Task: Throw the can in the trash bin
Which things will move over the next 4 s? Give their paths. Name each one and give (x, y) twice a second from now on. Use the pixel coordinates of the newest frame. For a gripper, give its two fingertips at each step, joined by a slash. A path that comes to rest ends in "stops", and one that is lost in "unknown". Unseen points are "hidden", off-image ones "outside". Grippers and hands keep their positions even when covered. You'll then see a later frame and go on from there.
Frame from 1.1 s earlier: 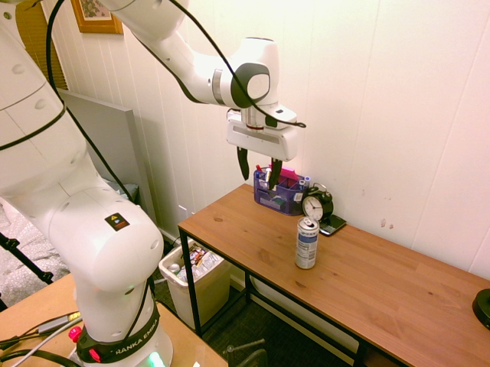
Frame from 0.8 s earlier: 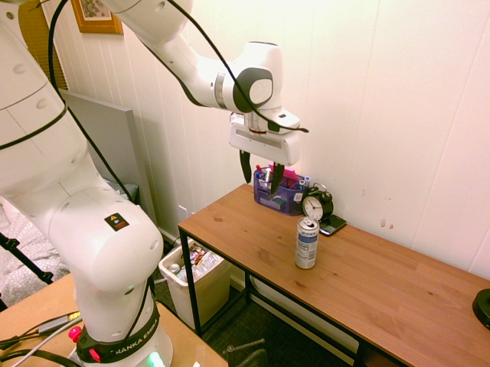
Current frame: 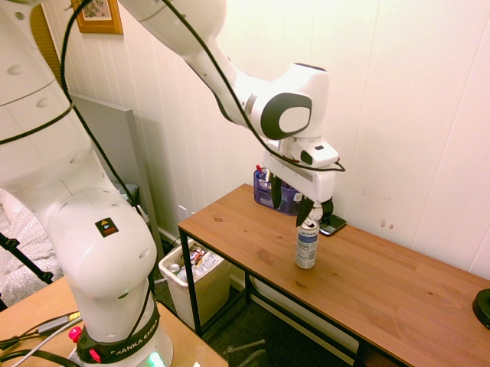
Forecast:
silver and blue can: (306, 243) (306, 243) (306, 242) (306, 242) (275, 210) (238, 171) (210, 157) (196, 163) (185, 169)
gripper: (300, 226)/(279, 209) (318, 235)/(298, 218) (321, 242)/(301, 225) (316, 243)/(302, 230) (317, 228)/(304, 217) (258, 163)/(244, 158) (193, 151)/(181, 150) (215, 155)/(202, 154) (183, 162)/(171, 163)

